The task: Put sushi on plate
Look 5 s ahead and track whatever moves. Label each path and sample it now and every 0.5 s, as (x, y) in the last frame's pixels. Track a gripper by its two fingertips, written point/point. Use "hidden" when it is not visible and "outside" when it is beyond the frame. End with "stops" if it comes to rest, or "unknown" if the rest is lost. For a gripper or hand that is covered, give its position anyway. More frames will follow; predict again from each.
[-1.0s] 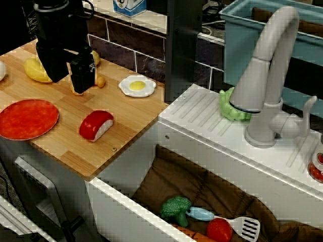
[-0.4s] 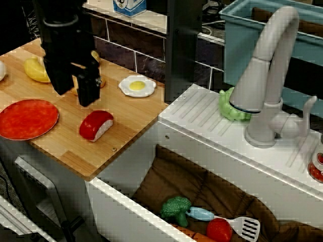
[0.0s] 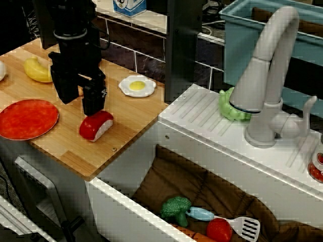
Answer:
red and white sushi: (96, 126) (96, 126) (96, 125) (94, 125) (93, 124) (91, 123) (87, 118) (78, 106) (46, 94) (39, 108) (37, 118)
black gripper: (68, 101)/(92, 113) (69, 106)/(94, 117) (70, 113)/(95, 124) (70, 124)/(96, 135) (69, 124)/(95, 134) (69, 123)/(94, 133) (69, 120)/(91, 127) (59, 108)/(81, 114) (27, 93)/(48, 100) (18, 105)/(40, 112) (17, 103)/(41, 112)

